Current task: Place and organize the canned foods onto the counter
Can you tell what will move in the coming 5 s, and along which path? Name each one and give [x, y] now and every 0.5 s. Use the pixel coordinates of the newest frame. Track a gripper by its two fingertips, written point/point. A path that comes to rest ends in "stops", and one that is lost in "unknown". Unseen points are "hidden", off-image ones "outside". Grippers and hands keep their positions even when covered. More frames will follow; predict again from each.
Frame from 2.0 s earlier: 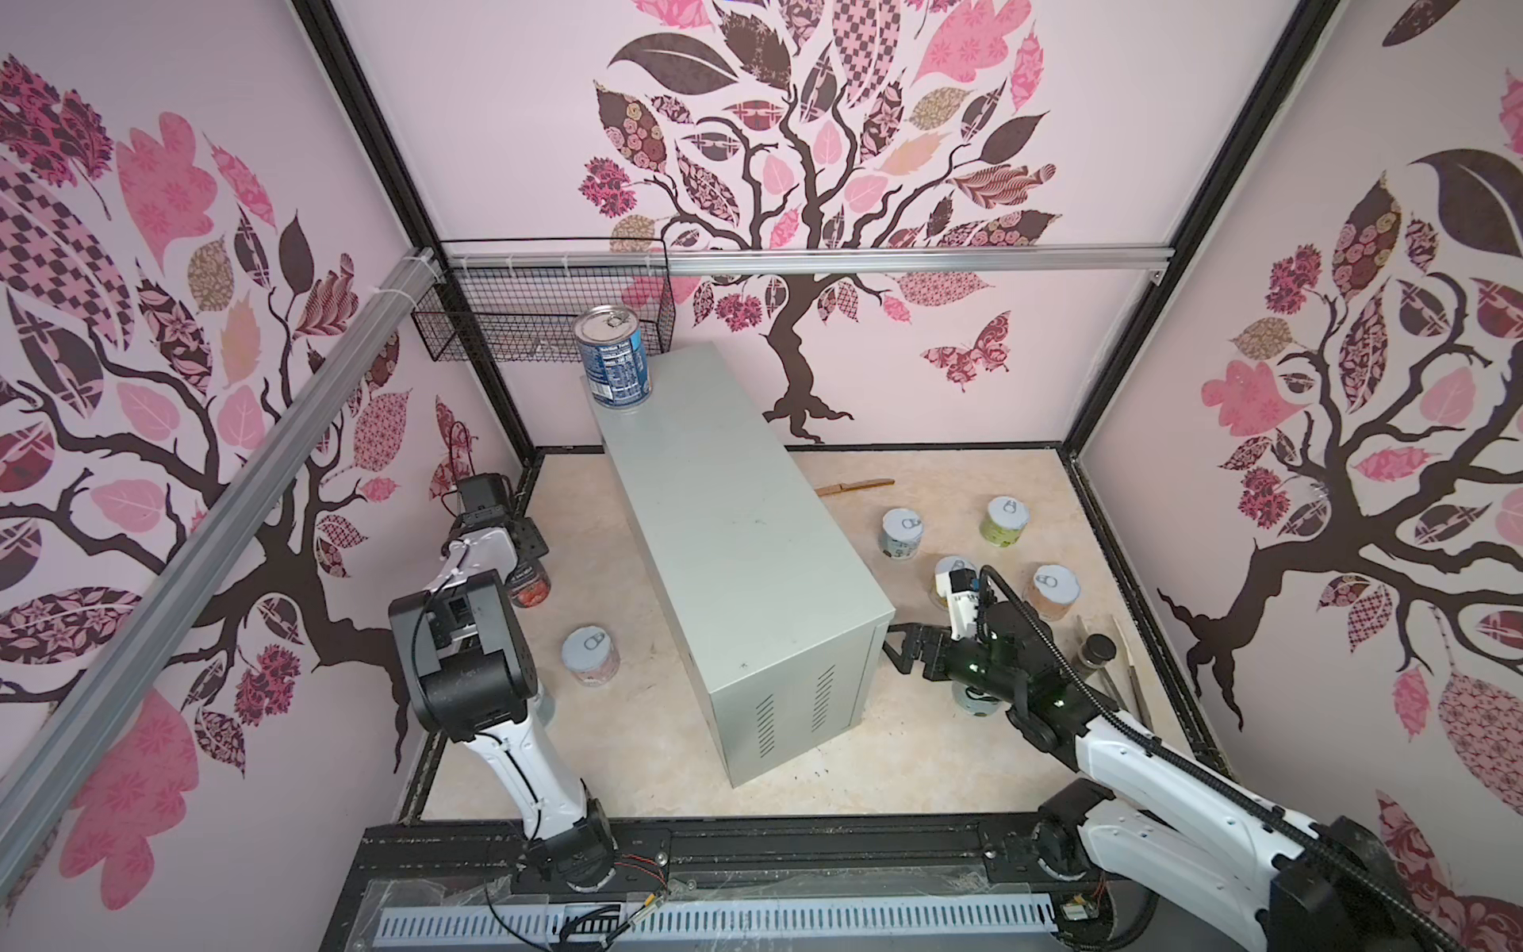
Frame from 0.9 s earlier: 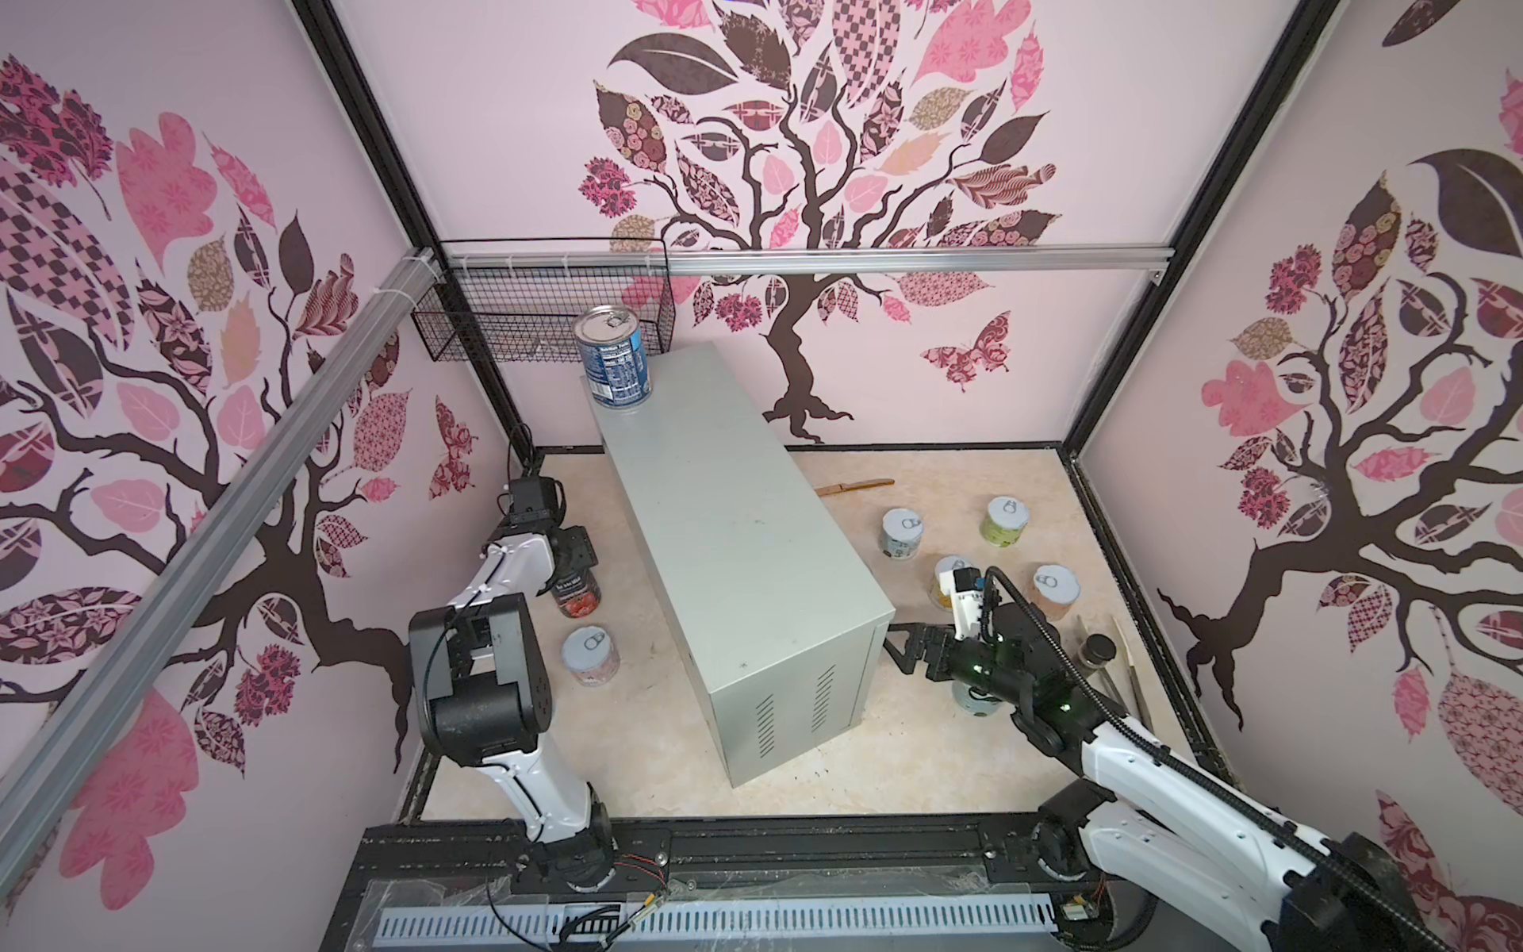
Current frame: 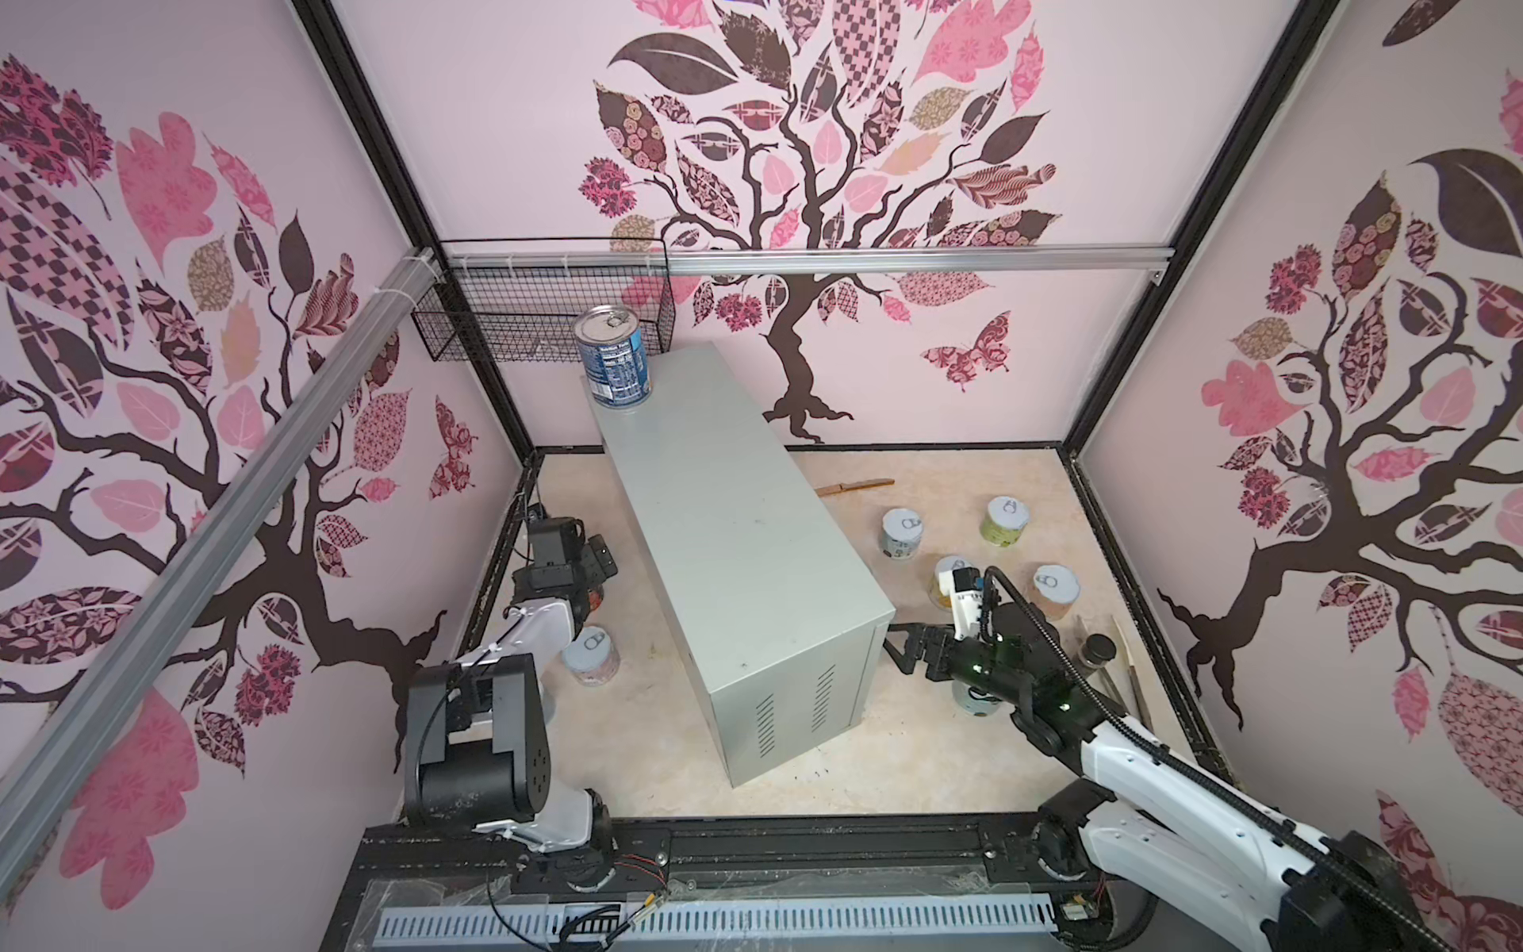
dark blue tomato can: [578, 588] [578, 588] [578, 588] [578, 586] [578, 585] [578, 583] [567, 565] [546, 520] [602, 485] [657, 450] [694, 449]
robot's left gripper: [538, 569]/[593, 545] [544, 568]/[594, 538] [544, 587]/[589, 551] [542, 582]/[588, 550] [545, 581]/[589, 553] [549, 575]/[586, 553] [537, 559]/[578, 538] [505, 508]/[554, 488] [530, 494]/[585, 476] [627, 431]/[690, 436] [667, 434]/[724, 441]
robot's right gripper: [875, 631]/[910, 630] [875, 631]/[910, 630] [875, 631]/[910, 630] [874, 631]/[909, 630] [874, 634]/[909, 633] [874, 634]/[908, 633] [875, 634]/[909, 633] [875, 638]/[912, 635] [884, 619]/[924, 615] [892, 623]/[936, 619] [896, 627]/[941, 623]

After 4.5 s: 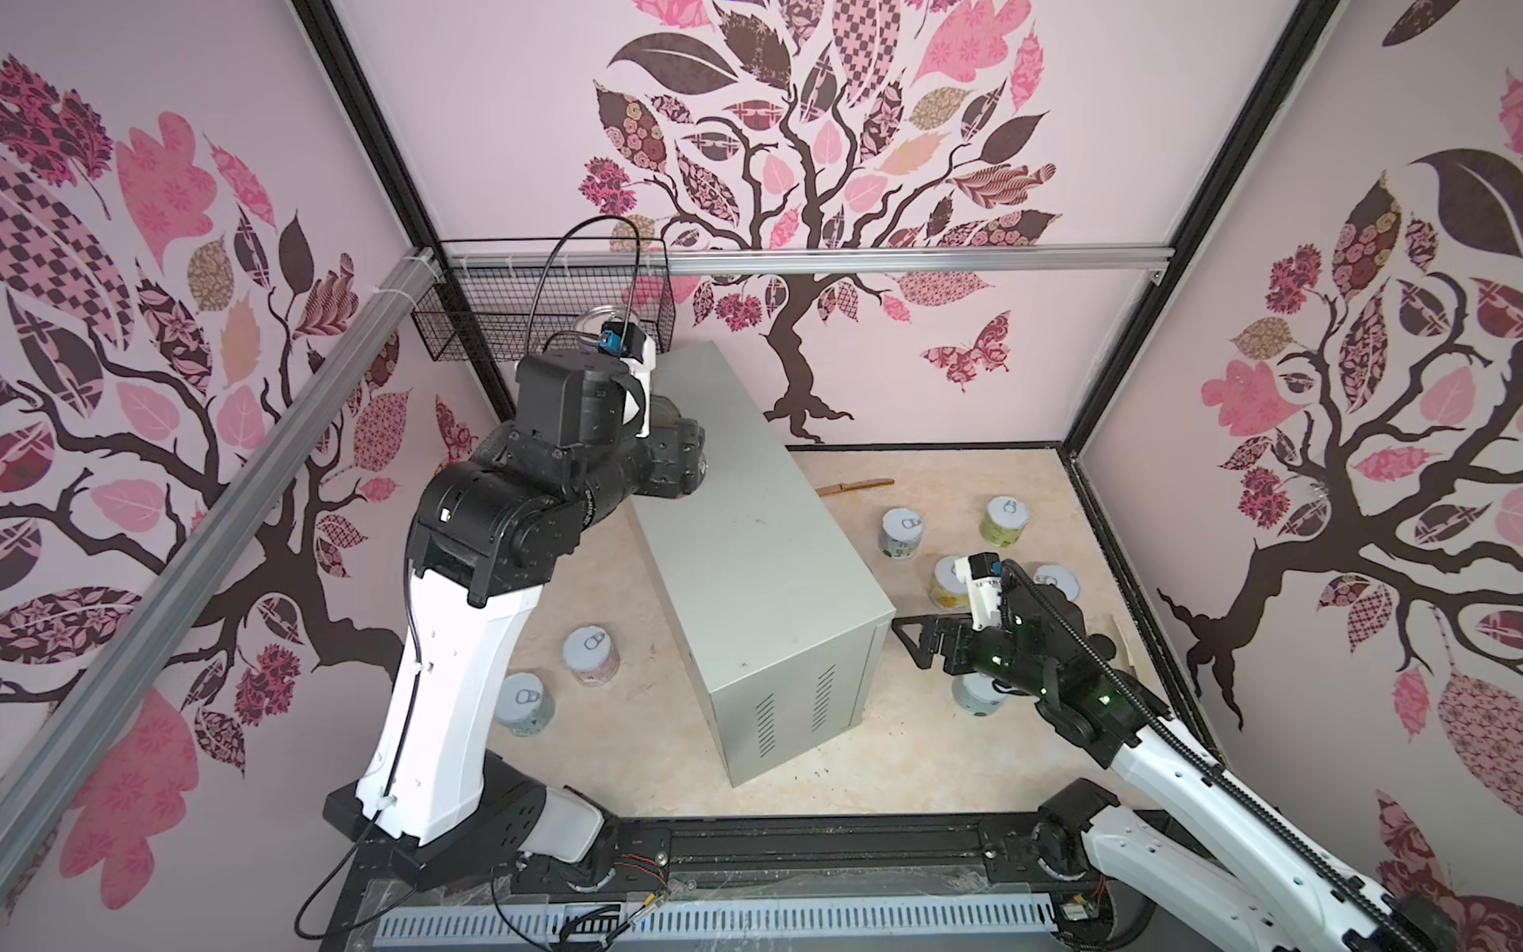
dark blue tomato can: [659, 447] [697, 449] [716, 443] [719, 436] [719, 433] [719, 433] [717, 430] [712, 422] [698, 403] [697, 378] [683, 366]
robot's left gripper: [628, 428]/[690, 434] [670, 434]/[727, 442] [685, 413]/[746, 422] [680, 390]/[754, 401] [596, 401]/[684, 410] [563, 561]/[642, 554] [571, 643]/[638, 623] [577, 641]/[643, 626] [584, 640]/[651, 630] stops
robot's right gripper: [893, 624]/[937, 620] [896, 626]/[941, 622] [898, 622]/[942, 617] [909, 610]/[954, 601] [918, 560]/[967, 542] [826, 533]/[880, 502] [750, 487]/[803, 460] [710, 457]/[762, 436] [688, 434]/[735, 416] [692, 409]/[731, 394] [679, 393]/[712, 376]

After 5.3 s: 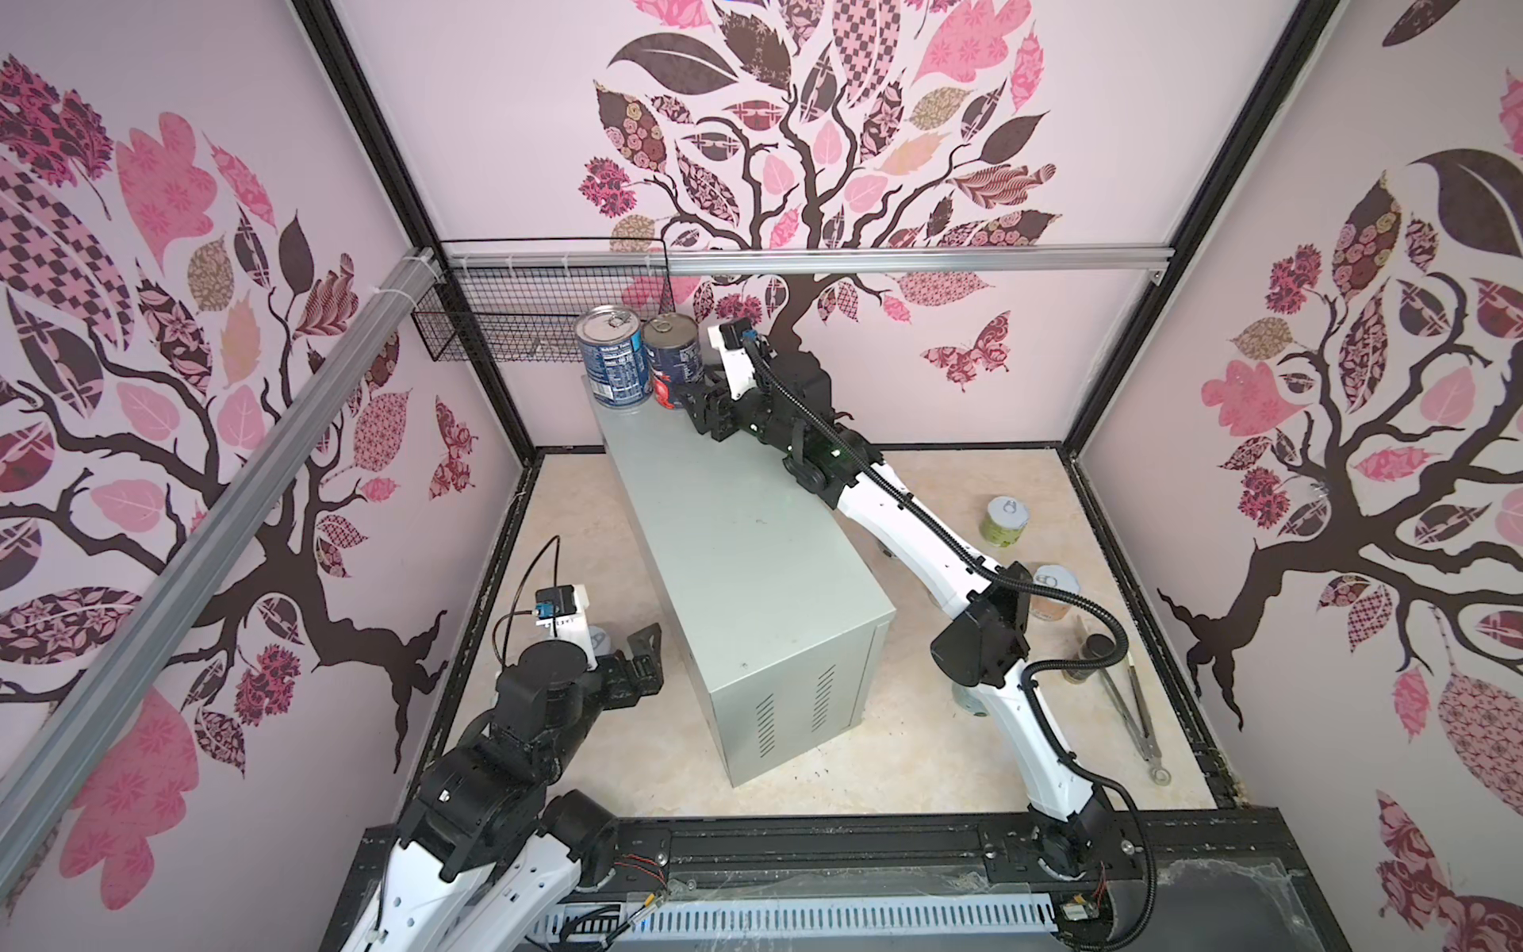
robot's left gripper: [592, 638]/[659, 629] [593, 638]/[661, 629] [594, 638]/[661, 629] [584, 639]/[654, 628] [545, 627]/[622, 610] [546, 644]/[621, 622] [552, 654]/[620, 622] [566, 644]/[626, 609] [574, 639]/[632, 606] [580, 638]/[639, 607] [585, 636]/[645, 608]
robot's right gripper: [672, 387]/[703, 369] [675, 378]/[705, 360] [679, 373]/[714, 353] [700, 397]/[745, 372] [795, 385]/[857, 362] [894, 508]/[958, 496] [882, 558]/[936, 562] [844, 547]/[894, 552] [829, 538]/[876, 541] [827, 554]/[876, 552] [870, 578]/[923, 576]

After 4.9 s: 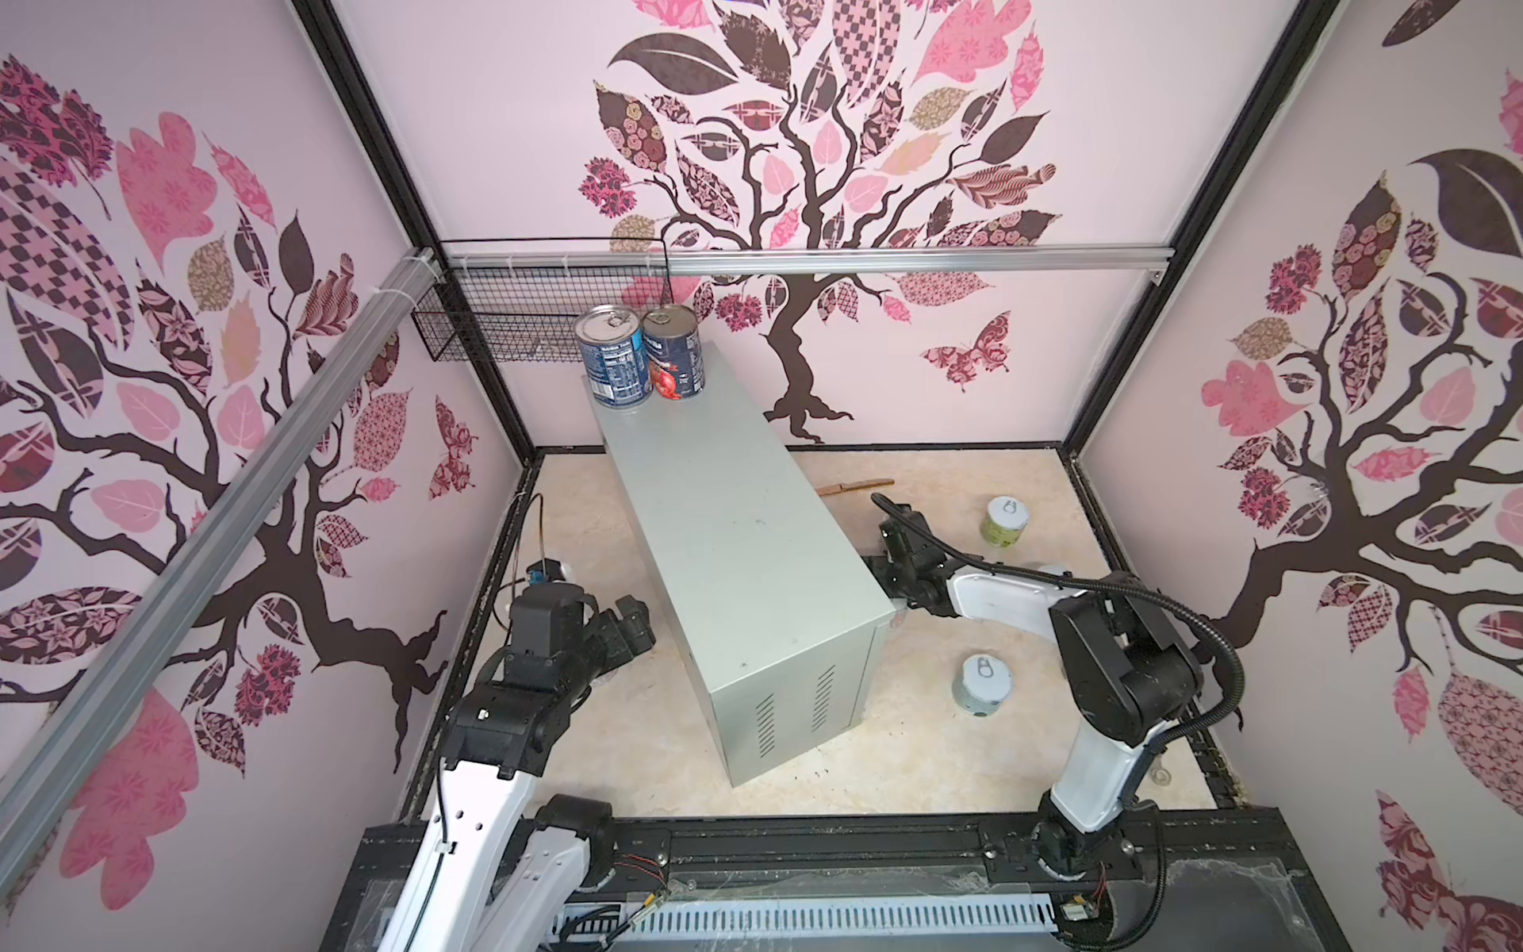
small pink can: hidden hidden hidden hidden hidden hidden [930, 502] [898, 419] [773, 400] [690, 440] [661, 432]
robot's right gripper: [861, 573]/[913, 571] [878, 588]/[932, 587] [871, 604]/[924, 605] [864, 616]/[915, 617] [870, 618]/[910, 617] [885, 606]/[925, 606] [899, 514]/[945, 512] [886, 407]/[937, 399] [747, 423]/[796, 402] [668, 466]/[712, 440] [635, 454]/[678, 427]

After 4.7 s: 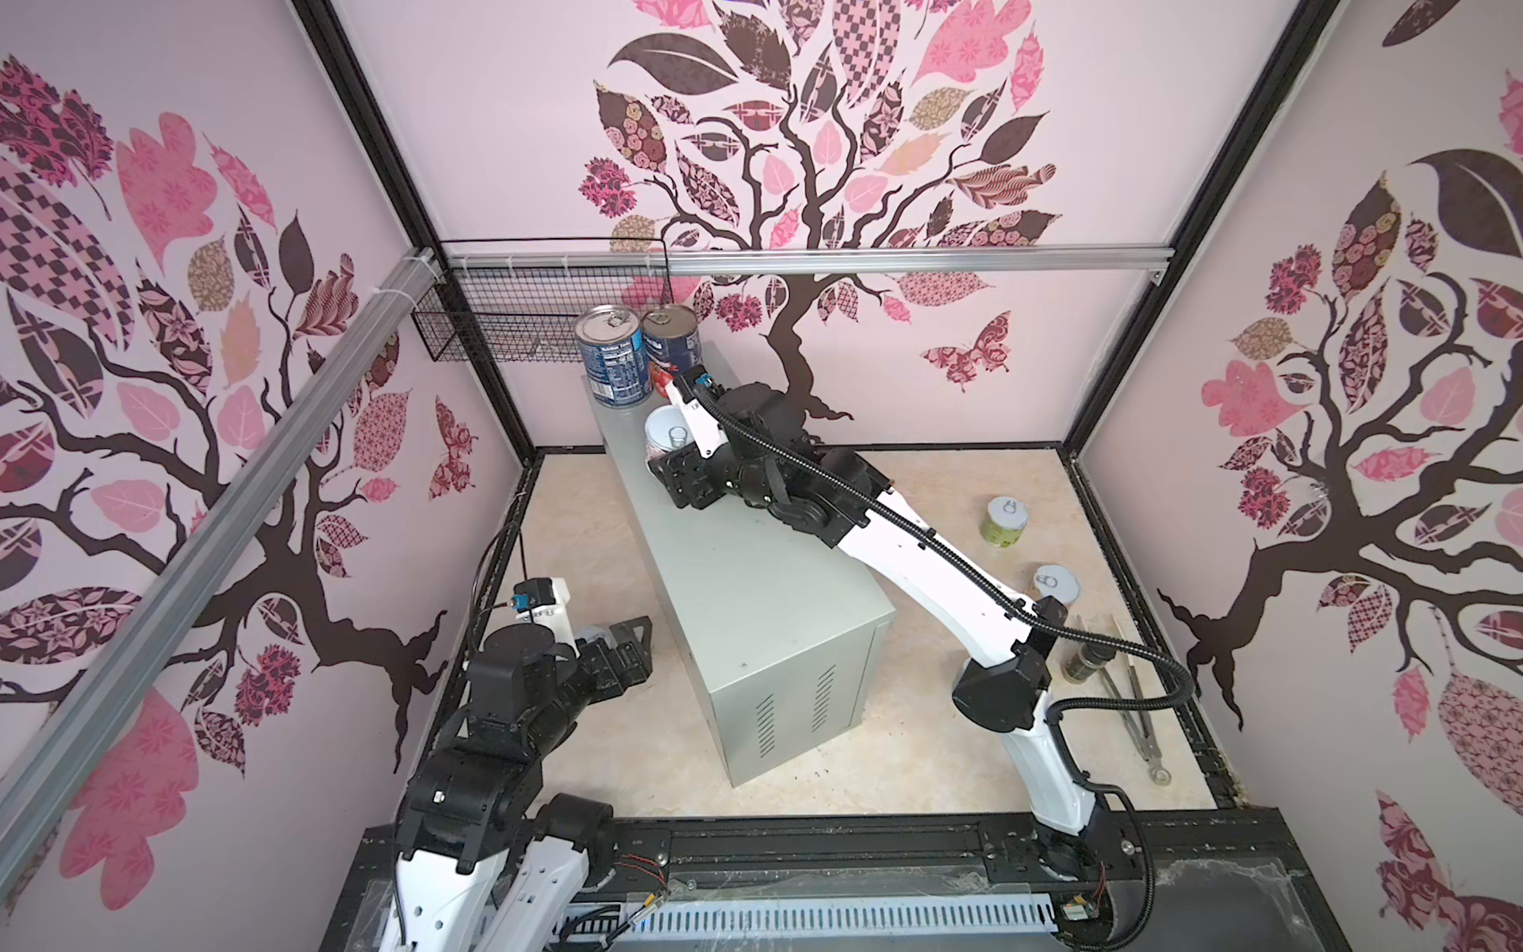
small pink can: [673, 438] [653, 428] [643, 424] [643, 424] [645, 425] [647, 426] [645, 422] [643, 416] stops
robot's right gripper: [652, 463]/[696, 437] [625, 447]/[668, 421] [626, 438]/[670, 414] [621, 443]/[679, 411] [648, 466]/[703, 427] [676, 457]/[708, 435] [657, 438]/[689, 420] [651, 439]/[683, 421] [645, 433]/[678, 416] [643, 434]/[681, 413] [734, 470]/[790, 441]

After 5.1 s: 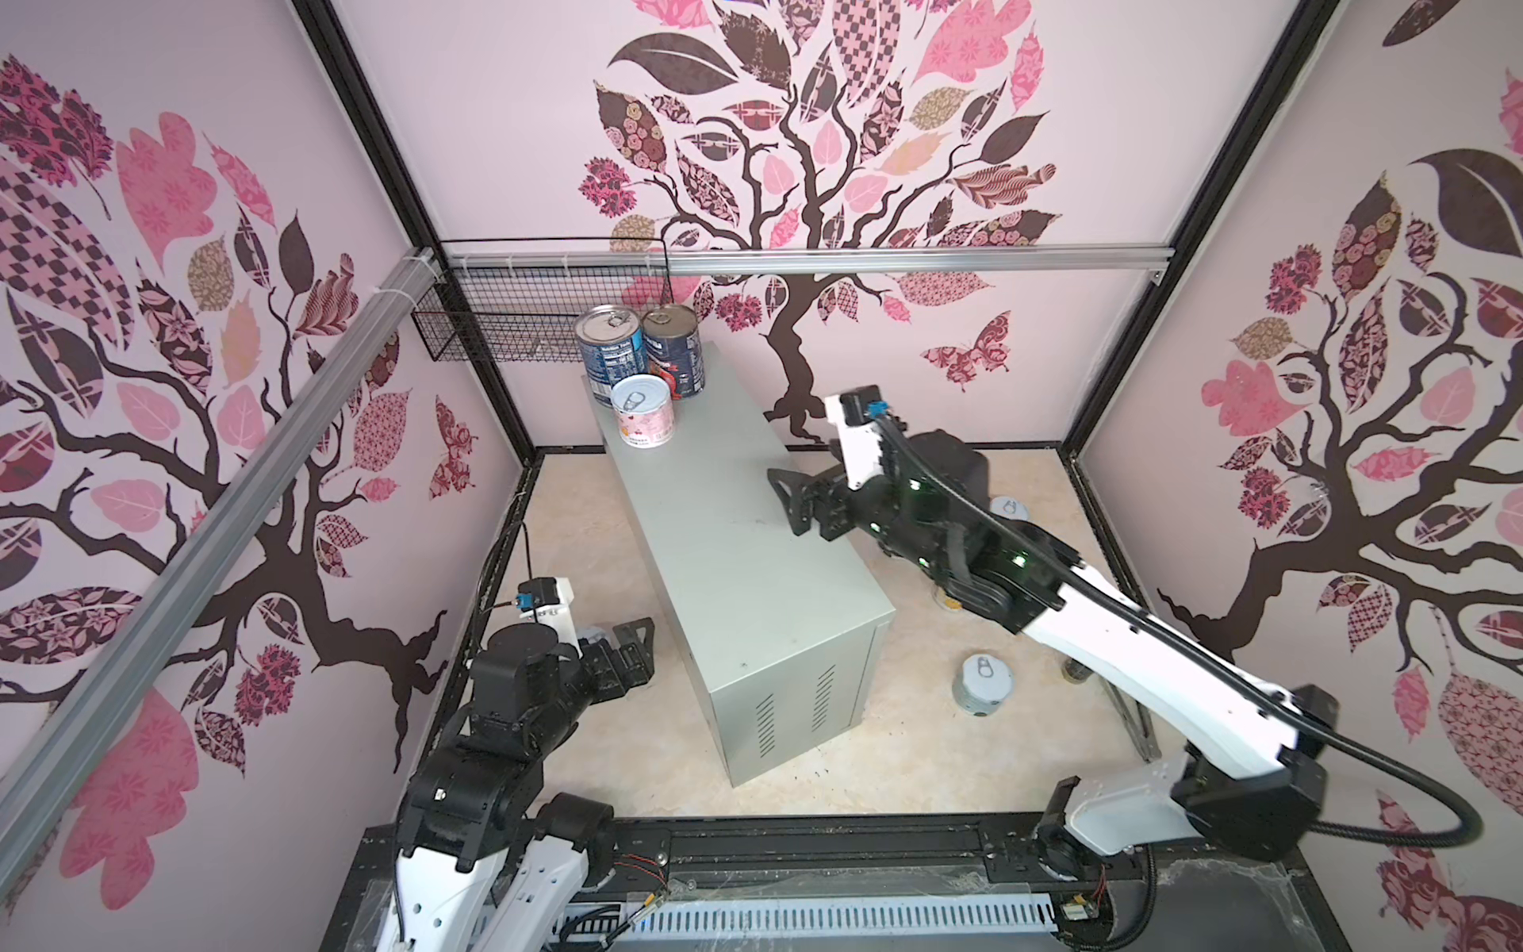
small yellow can: [959, 581] hidden [959, 581] hidden hidden hidden hidden hidden hidden [957, 549] [971, 509]
robot's right gripper: [768, 472]/[828, 443] [920, 536]/[989, 527] [946, 596]/[1010, 609] [929, 595]/[986, 611] [927, 583]/[981, 601] [925, 571]/[975, 589] [921, 563]/[965, 578] [919, 564]/[959, 575] [913, 574]/[953, 583] [923, 553]/[966, 561] [927, 508]/[973, 511]

